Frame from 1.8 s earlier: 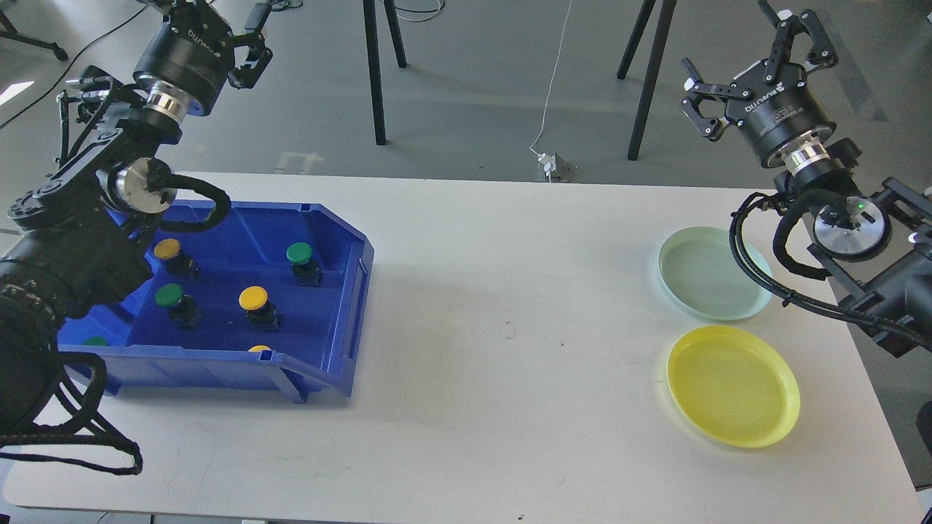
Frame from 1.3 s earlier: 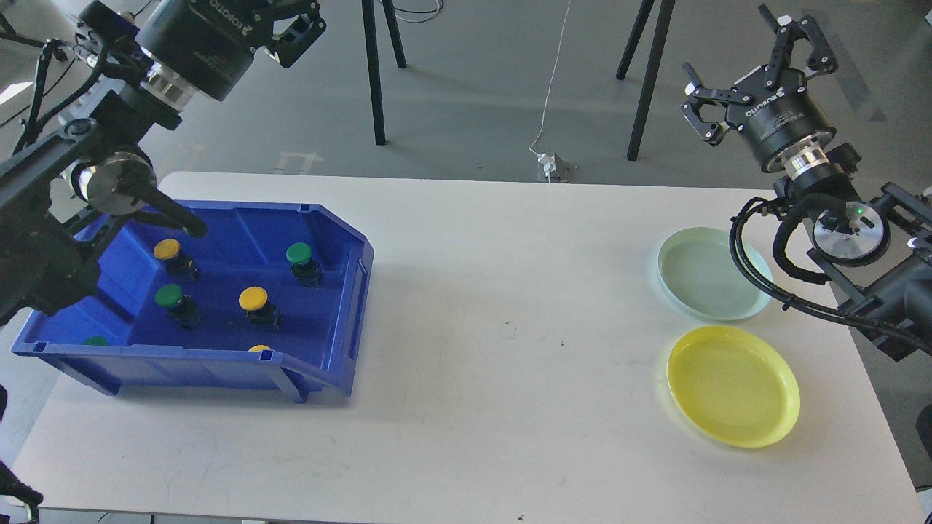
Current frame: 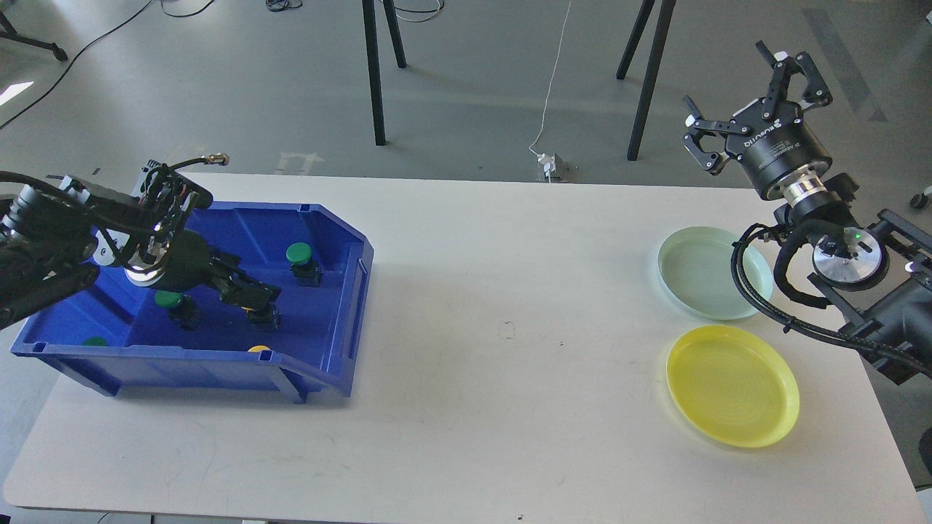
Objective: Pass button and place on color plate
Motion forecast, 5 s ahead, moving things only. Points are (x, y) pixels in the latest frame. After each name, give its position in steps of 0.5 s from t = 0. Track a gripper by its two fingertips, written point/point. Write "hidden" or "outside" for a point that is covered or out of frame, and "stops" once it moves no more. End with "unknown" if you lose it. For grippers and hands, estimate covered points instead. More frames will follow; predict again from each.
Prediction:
yellow push button: (261, 307) (261, 307) (262, 307) (255, 290) (283, 250) (390, 213) (480, 191) (486, 182) (486, 182) (486, 182) (540, 186)
robot's left gripper: (267, 292)/(227, 265) (269, 309)/(231, 284) (263, 305)/(237, 289) (253, 296)/(251, 295) (223, 240)/(221, 239) (382, 194)/(380, 195) (465, 174)/(463, 175) (464, 174)/(463, 176) (464, 174)/(462, 176) (465, 172)/(462, 176) (459, 148)/(447, 175)
robot's right gripper: (757, 45)/(690, 94) (755, 53)/(689, 101) (756, 54)/(690, 102) (756, 62)/(690, 109) (794, 56)/(722, 100) (710, 117)/(666, 176) (588, 204)/(556, 268) (552, 151)/(510, 215) (500, 158)/(479, 194) (488, 174)/(487, 175) (521, 171)/(521, 172)

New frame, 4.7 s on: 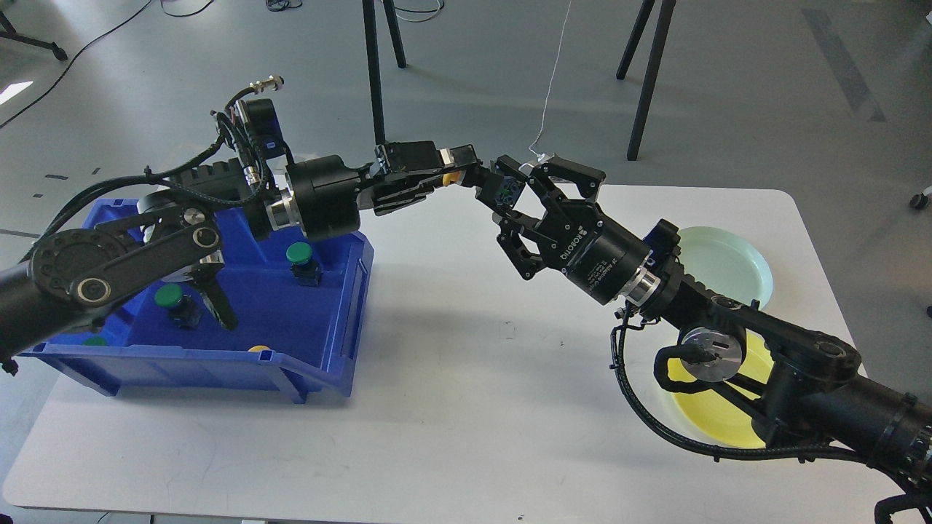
yellow push button: (485, 182) (581, 189) (727, 280) (757, 336) (764, 370) (740, 370) stops
robot's left gripper: (467, 163)/(454, 183) (455, 142)/(443, 173) (455, 142)/(443, 173) (454, 143)/(442, 175) (454, 141)/(443, 174) (448, 133)/(438, 169) (269, 140)/(244, 158) (174, 262)/(132, 244) (177, 295)/(135, 279) (193, 302)/(152, 287) (187, 308)/(159, 299)
robot's right gripper: (491, 172)/(491, 172) (603, 190)/(603, 190) (825, 322)/(825, 322) (820, 370)/(821, 379) (777, 355)/(779, 387) (768, 341)/(768, 389) (786, 163)/(731, 223) (791, 121)/(724, 184) (790, 132)/(724, 193) (789, 144)/(724, 204) (789, 147)/(724, 207)

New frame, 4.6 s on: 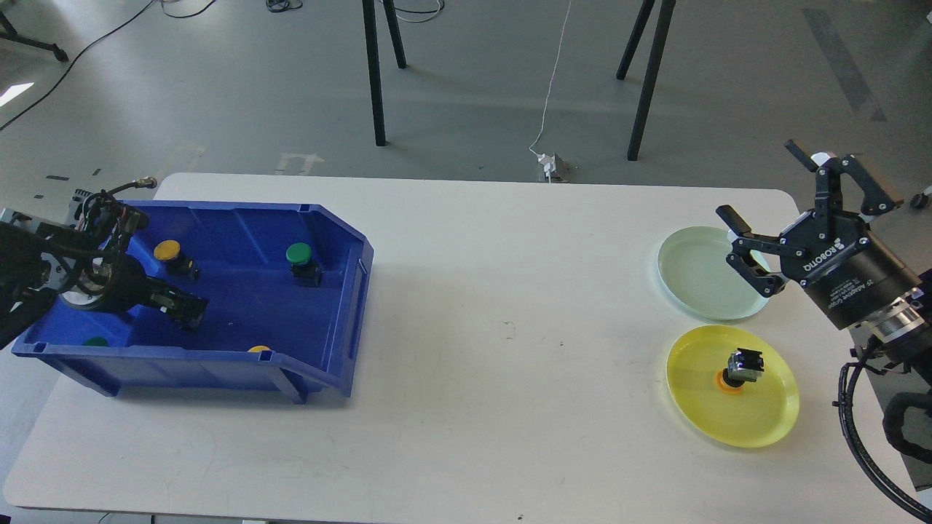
green push button: (178, 306) (182, 307) (185, 309) (183, 311) (181, 313) (179, 311) (180, 311) (181, 311) (184, 299) (211, 246) (282, 169)
robot's left gripper: (192, 307)/(154, 293) (187, 308)/(160, 299) (190, 303)/(161, 293) (187, 302)/(157, 292) (188, 296)/(157, 285) (181, 295)/(145, 283) (180, 301)/(142, 288) (173, 306)/(146, 297) (168, 307)/(160, 304) (186, 259)/(178, 256) (257, 148)/(252, 150)
robot's right gripper: (789, 144)/(724, 204) (789, 151)/(724, 211) (788, 157)/(723, 216) (786, 160)/(722, 219) (785, 165)/(721, 223) (782, 168)/(719, 226) (781, 174)/(718, 231) (781, 177)/(718, 234) (781, 184)/(719, 241) (785, 185)/(724, 242) (789, 176)/(725, 232)

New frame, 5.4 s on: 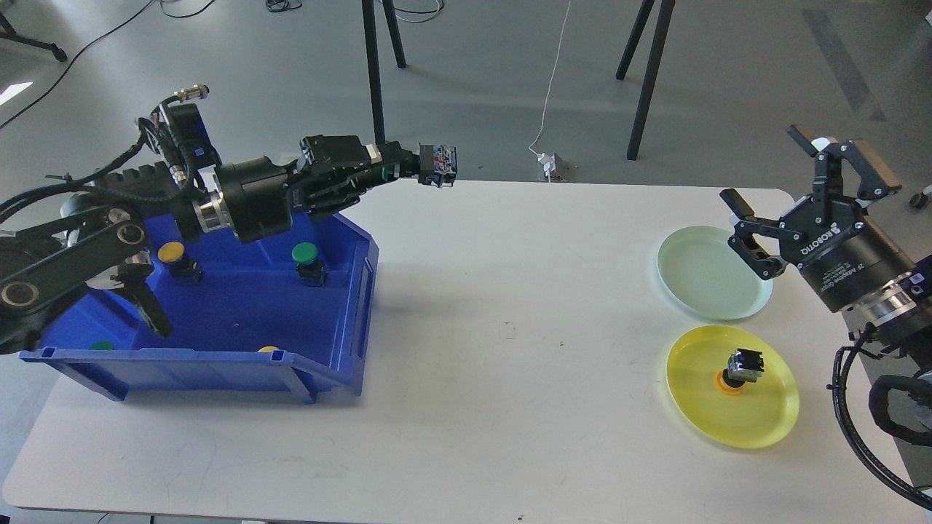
green push button: (419, 163) (438, 182) (437, 182) (437, 182) (434, 181) (457, 178) (598, 187) (688, 237) (697, 217) (724, 224) (722, 251)
robot's left gripper: (390, 159)/(388, 165) (416, 186)/(414, 193) (415, 187)/(413, 194) (414, 186)/(413, 193) (412, 185)/(410, 193) (408, 169)/(401, 206) (402, 163)/(397, 202) stops
robot's right gripper: (793, 133)/(729, 192) (663, 168)/(623, 225) (522, 156)/(495, 215) (468, 143)/(447, 196) (436, 176)/(436, 177) (442, 173)/(442, 174) (635, 177)/(635, 177) (696, 251)/(696, 251) (687, 215)/(687, 215) (728, 234)/(728, 234) (726, 244)/(727, 254)

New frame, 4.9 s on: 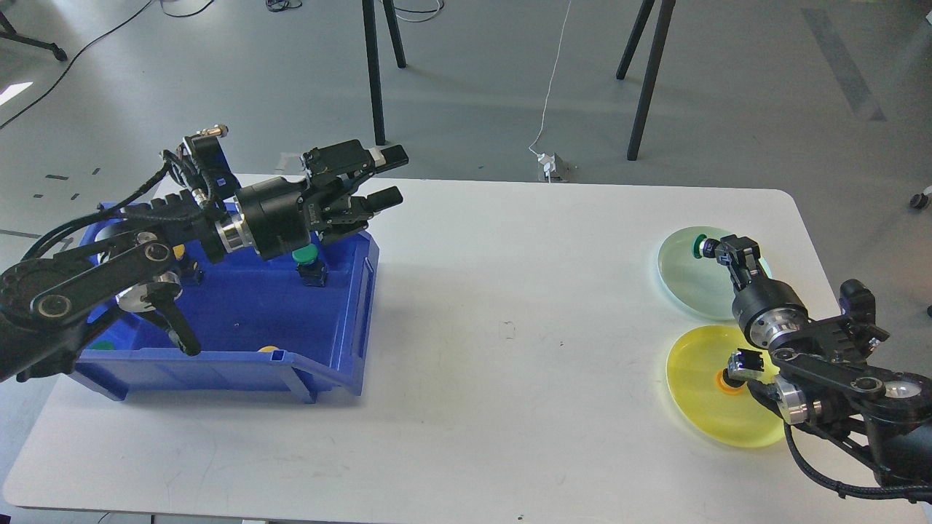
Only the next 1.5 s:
green push button: (722, 249) (722, 263) (699, 281) (691, 285)
robot's left gripper: (400, 164)/(395, 203) (400, 164)/(395, 203) (402, 165)/(397, 203) (306, 72)/(318, 122)
robot's right gripper: (727, 244)/(728, 251) (735, 236)/(739, 277) (700, 212)/(697, 260) (709, 69)/(686, 129)

